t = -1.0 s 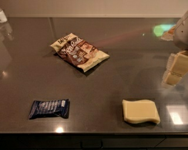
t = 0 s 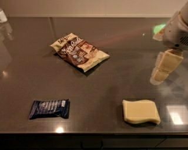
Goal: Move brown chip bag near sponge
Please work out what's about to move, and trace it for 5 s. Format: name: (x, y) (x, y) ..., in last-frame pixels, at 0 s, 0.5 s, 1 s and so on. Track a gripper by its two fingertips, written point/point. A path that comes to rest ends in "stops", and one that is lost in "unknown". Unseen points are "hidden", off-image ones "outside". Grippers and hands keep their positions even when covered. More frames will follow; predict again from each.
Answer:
robot gripper: (155, 83)/(153, 38) (138, 75)/(140, 35) (127, 67)/(132, 32) (116, 63)/(123, 33) (109, 62)/(115, 35) (104, 63)/(109, 39) (99, 65)/(104, 43) (96, 64)/(100, 45) (95, 62)/(96, 52) (98, 59)/(98, 52) (100, 56)/(99, 52)

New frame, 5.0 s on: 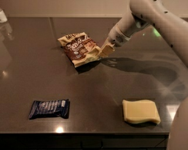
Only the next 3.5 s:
brown chip bag: (80, 49) (86, 51) (94, 54) (102, 58) (108, 62) (113, 66) (116, 68) (118, 73)
robot gripper: (100, 56)/(99, 52) (105, 54)/(104, 51) (113, 55)/(112, 51) (122, 58)/(120, 54) (128, 64)/(127, 59) (134, 69)/(133, 63) (138, 71)/(137, 65) (137, 73)/(139, 64)

